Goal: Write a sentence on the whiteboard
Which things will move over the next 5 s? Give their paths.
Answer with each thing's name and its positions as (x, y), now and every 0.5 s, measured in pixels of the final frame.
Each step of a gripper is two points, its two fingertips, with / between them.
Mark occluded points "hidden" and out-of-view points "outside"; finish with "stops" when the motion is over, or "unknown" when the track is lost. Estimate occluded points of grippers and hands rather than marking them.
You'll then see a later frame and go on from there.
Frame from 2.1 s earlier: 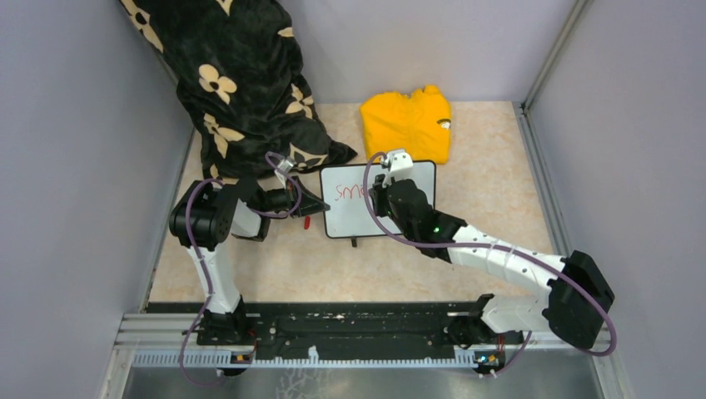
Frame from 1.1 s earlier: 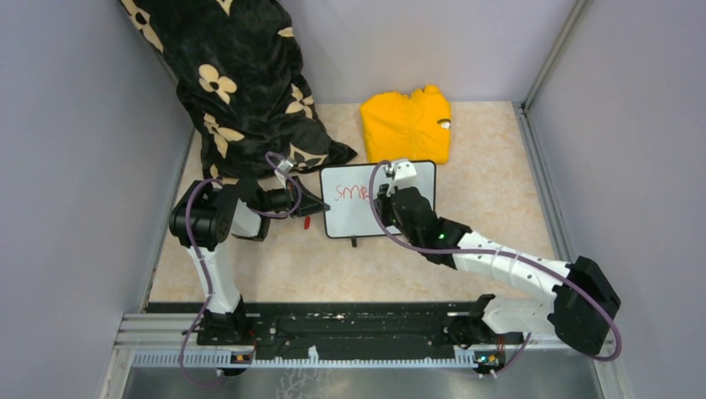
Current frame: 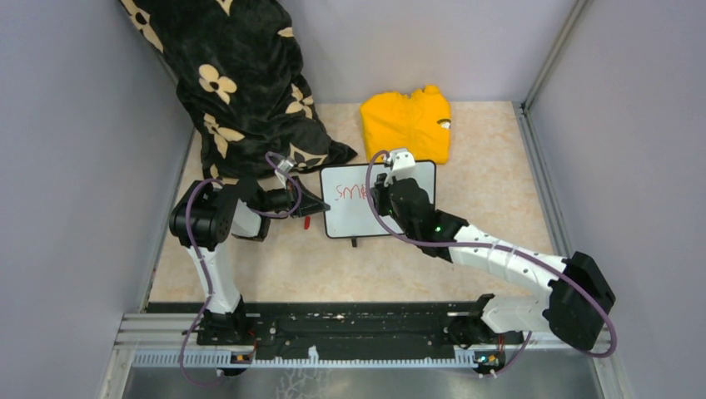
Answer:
red whiteboard marker: (379, 190) (382, 194) (383, 200) (386, 200) (387, 192) (388, 184) (389, 188) (391, 197) (395, 201) (396, 197) (397, 195)
robot's right gripper: (373, 189)/(375, 188) (374, 194)/(377, 193) (375, 202)/(378, 201) (378, 195)/(381, 194) (381, 181)/(383, 181) (380, 181)/(383, 180) (382, 185)/(385, 185) (384, 198)/(386, 197) (388, 199)/(391, 198) (386, 194)/(388, 193) (389, 192)/(392, 192)

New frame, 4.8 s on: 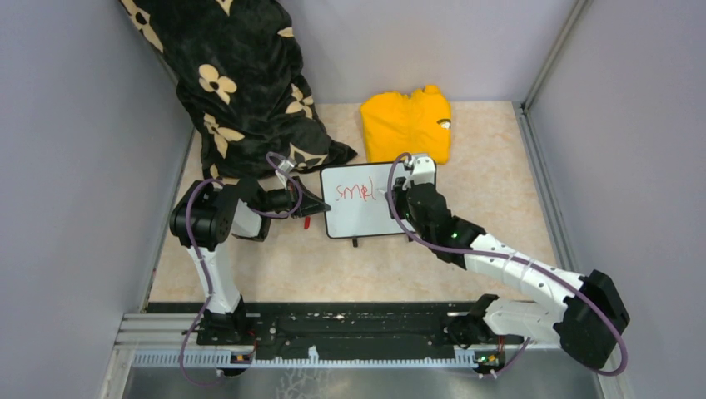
red whiteboard marker: (396, 195) (398, 194) (398, 191) (396, 191) (397, 196) (403, 199) (405, 196) (387, 190) (374, 185) stops
robot's right gripper: (388, 193)/(391, 192) (391, 191)/(394, 191) (391, 187)/(394, 187) (389, 188)/(391, 188) (389, 196)/(392, 195) (398, 197)/(401, 196) (399, 194)/(401, 193) (371, 189)/(374, 188) (365, 182)/(368, 181) stops

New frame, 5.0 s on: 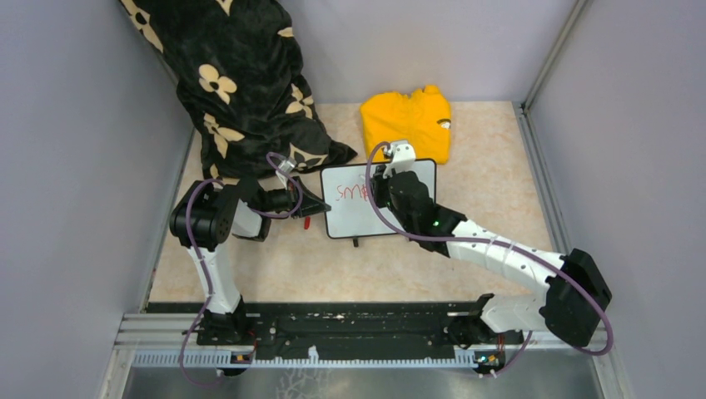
red whiteboard marker: (378, 182) (386, 182) (393, 184) (400, 191) (407, 198) (403, 206) (396, 214) (378, 223) (362, 227) (356, 224) (353, 223)
robot's right gripper: (370, 179)/(373, 179) (370, 182)/(373, 182) (391, 186)/(394, 185) (401, 201)/(404, 201) (402, 199)/(405, 199) (401, 200)/(404, 199) (396, 198)/(399, 197) (366, 228)/(368, 227) (354, 220)/(356, 219) stops

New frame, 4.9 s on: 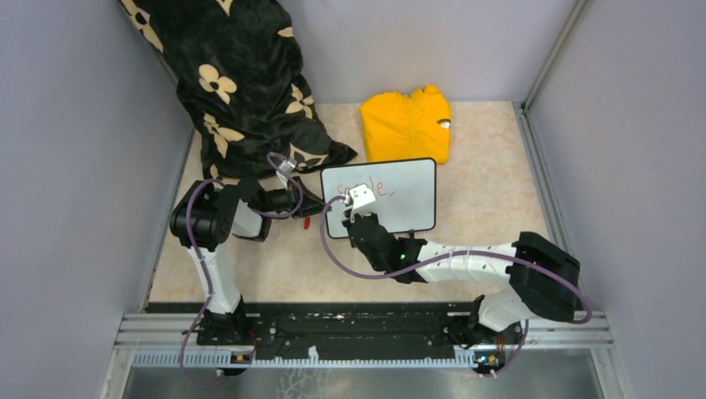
red whiteboard marker: (353, 223) (355, 225) (356, 228) (355, 230) (351, 231) (351, 226) (358, 221) (364, 217) (366, 222) stops
robot's right gripper: (350, 218)/(352, 217) (347, 223)/(350, 222) (355, 225)/(357, 224) (356, 229)/(358, 228) (350, 231)/(353, 230) (344, 226)/(347, 225) (354, 214)/(356, 213) (358, 215)/(361, 214) (362, 221)/(365, 220) stops

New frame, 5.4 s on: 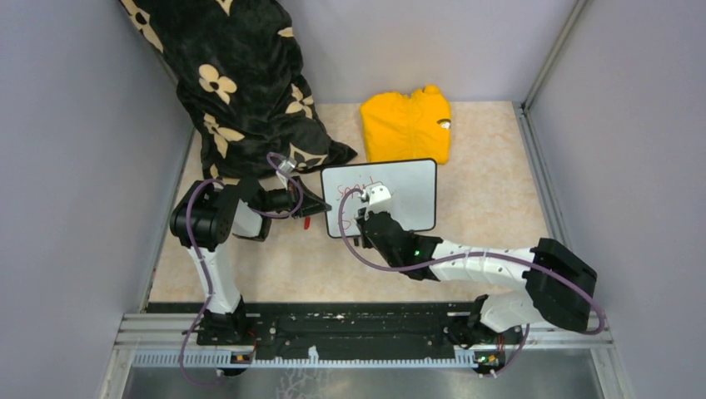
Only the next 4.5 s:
red whiteboard marker: (365, 223) (367, 220) (375, 222) (378, 222) stops
robot's right gripper: (360, 222)/(363, 221) (361, 221)/(364, 220) (368, 220)/(371, 219) (373, 218)/(375, 217) (374, 219)/(376, 219) (371, 220)/(374, 220) (372, 225)/(374, 224) (375, 228)/(378, 227) (374, 219)/(377, 219) (375, 221)/(378, 220)

